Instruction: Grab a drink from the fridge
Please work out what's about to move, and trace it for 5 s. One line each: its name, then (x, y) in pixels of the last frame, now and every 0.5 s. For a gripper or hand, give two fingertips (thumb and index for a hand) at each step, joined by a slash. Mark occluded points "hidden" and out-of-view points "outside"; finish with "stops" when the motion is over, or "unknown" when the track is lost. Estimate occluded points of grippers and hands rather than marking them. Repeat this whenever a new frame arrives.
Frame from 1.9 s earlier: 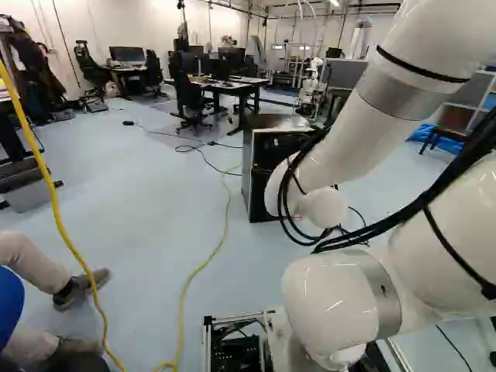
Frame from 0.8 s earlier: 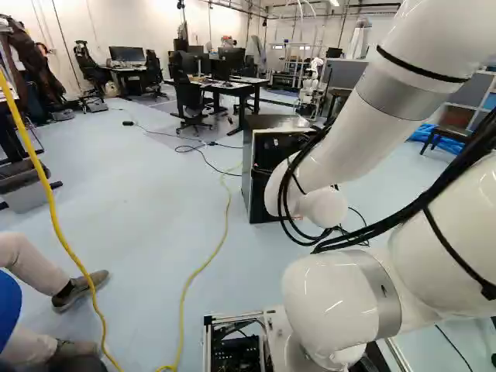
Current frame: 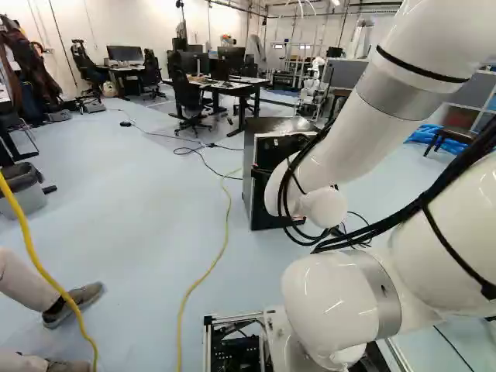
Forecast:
black mini fridge door: (288, 181) (289, 185) (291, 189) (294, 193) stops
human hand on the right: outside outside outside outside outside outside outside (1, 298)/(9, 314) (5, 300)/(17, 312) (13, 301)/(30, 309) (20, 303)/(43, 307)
robot's right gripper: (256, 167)/(290, 166) (256, 167)/(290, 166) (256, 167)/(290, 166) (256, 167)/(290, 166) (256, 167)/(290, 166) (256, 166)/(289, 165) (255, 163)/(288, 164) (252, 159)/(285, 161) (247, 156)/(278, 159) (240, 152)/(271, 156) (235, 151)/(265, 157)

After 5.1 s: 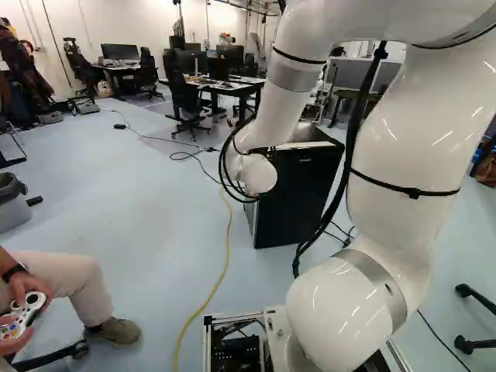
robot's right gripper: (235, 152)/(265, 158) (239, 156)/(269, 162) (243, 159)/(272, 165) (247, 161)/(275, 168) (250, 163)/(277, 171) (254, 161)/(280, 170) (255, 159)/(281, 169) (254, 158)/(279, 167) (256, 155)/(280, 166) (260, 153)/(284, 165) (264, 153)/(288, 165)

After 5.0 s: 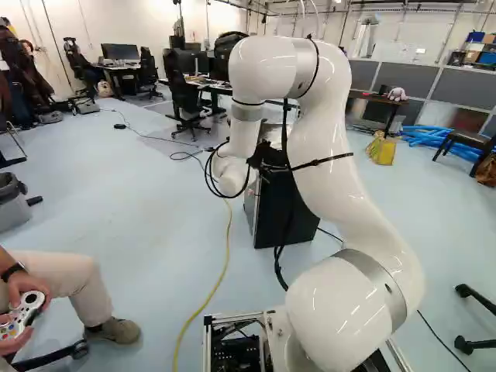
black mini fridge door: (295, 195) (295, 195) (297, 198) (299, 202) (300, 204) (301, 205) (303, 208) (306, 211) (309, 215) stops
robot's right gripper: (264, 153)/(288, 165) (267, 153)/(290, 165) (268, 154)/(292, 166) (270, 158)/(295, 169) (271, 161)/(298, 173) (273, 165)/(301, 176) (278, 169)/(307, 180) (285, 174)/(316, 186) (291, 181)/(324, 193) stops

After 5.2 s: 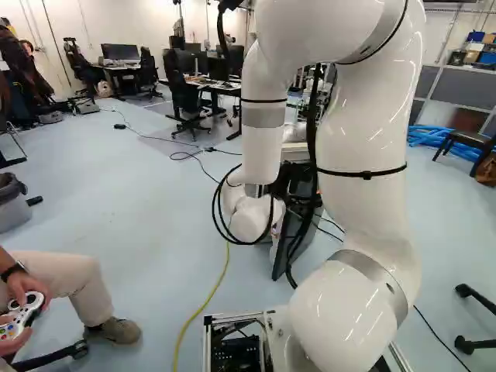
black mini fridge door: (309, 215) (309, 215) (309, 215) (317, 217) (326, 219) (335, 222) (349, 222) (359, 221) (367, 218) stops
human hand on the right: (22, 303)/(45, 307) (17, 305)/(44, 307) (13, 307)/(44, 307) (11, 308)/(43, 307) (10, 308)/(43, 307) (9, 308)/(43, 307) (10, 310)/(43, 307) (10, 311)/(43, 307) (11, 311)/(43, 307) (11, 308)/(43, 307) (12, 305)/(43, 308)
robot's right gripper: (286, 181)/(319, 193) (285, 176)/(316, 190) (295, 174)/(324, 190) (310, 176)/(337, 195) (327, 181)/(353, 203) (347, 188)/(372, 214) (364, 192)/(385, 220) (379, 191)/(395, 220) (394, 190)/(406, 220) (409, 190)/(416, 220) (412, 192)/(422, 223)

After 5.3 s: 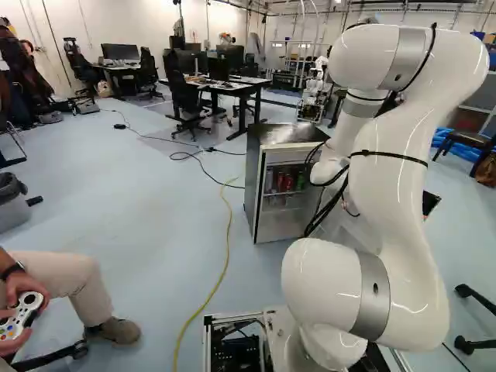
robot's right gripper: (404, 188)/(422, 218) (386, 182)/(414, 208) (364, 177)/(398, 199) (342, 173)/(377, 190) (313, 170)/(347, 180) (289, 174)/(322, 179) (278, 182)/(309, 185) (276, 187)/(306, 189) (276, 187)/(305, 190) (280, 186)/(309, 189) (282, 185)/(311, 188)

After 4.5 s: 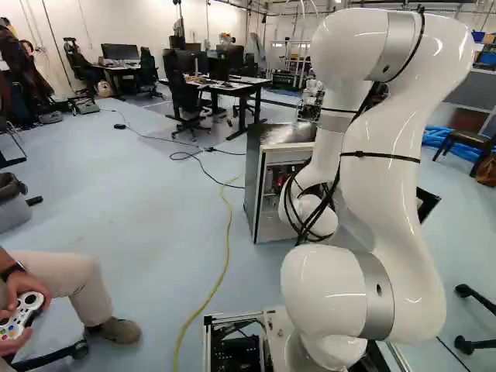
human hand on the left: (11, 314)/(31, 329) (11, 314)/(31, 329) (12, 313)/(31, 329) (14, 312)/(30, 330) (16, 313)/(31, 330) (20, 314)/(35, 330) (24, 312)/(39, 328) stops
human hand on the right: (12, 308)/(43, 308) (12, 308)/(43, 308) (13, 307)/(43, 308) (15, 307)/(44, 308) (20, 306)/(45, 308) (26, 305)/(48, 310) (31, 303)/(50, 308) stops

